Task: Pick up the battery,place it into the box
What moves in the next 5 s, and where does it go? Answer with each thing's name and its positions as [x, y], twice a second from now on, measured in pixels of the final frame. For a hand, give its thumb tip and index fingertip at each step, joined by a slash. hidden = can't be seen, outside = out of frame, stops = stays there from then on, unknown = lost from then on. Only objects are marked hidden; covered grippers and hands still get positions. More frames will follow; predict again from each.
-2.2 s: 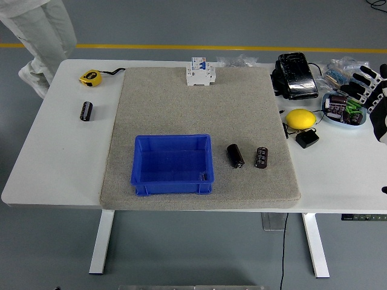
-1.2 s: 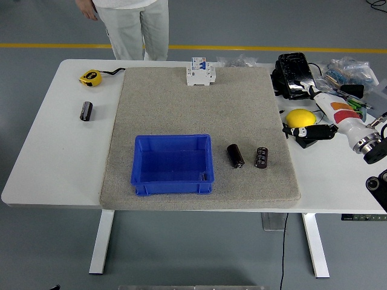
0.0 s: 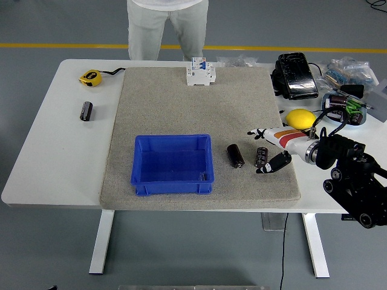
black cylindrical battery: [261, 158] [261, 158] [261, 158] [261, 158] [261, 158] [260, 155] [239, 148] [208, 146] [186, 157] [178, 169] [186, 161]
right robot hand: [256, 172]/[247, 133] [257, 172]/[251, 137] [256, 172]/[253, 140] [256, 171]/[255, 144] [255, 170]/[257, 148] [254, 166]/[257, 145] [234, 160]/[235, 138] [204, 158]/[203, 135] [185, 169]/[180, 146] [184, 166]/[173, 123] [211, 150]/[202, 112]

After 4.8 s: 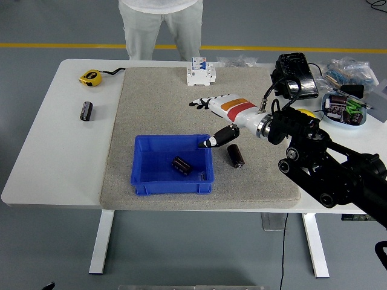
black cylindrical battery: [182, 166] [192, 155] [190, 158] stops
black cylindrical battery: [235, 156] [235, 156] [235, 156] [235, 156] [235, 156] [238, 157] [238, 151] [236, 139] [204, 143] [181, 157] [177, 171]
right robot hand: [198, 145]/[189, 105] [229, 157]/[221, 123] [232, 172]/[224, 140] [231, 173]/[222, 141] [233, 171]/[226, 144] [236, 171]/[232, 146] [236, 164]/[232, 140] [234, 153]/[230, 128] [203, 159]/[196, 132] [184, 168]/[171, 138] [188, 152]/[171, 114]

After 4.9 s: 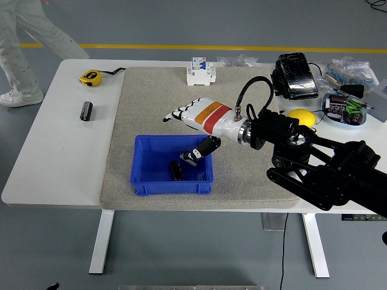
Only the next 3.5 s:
right robot hand: [183, 157]/[163, 120] [211, 130]/[203, 91] [250, 107]/[256, 77] [305, 94]/[308, 77] [328, 87]/[332, 76] [336, 82]/[342, 74] [335, 81]/[340, 73] [333, 81]/[338, 73]

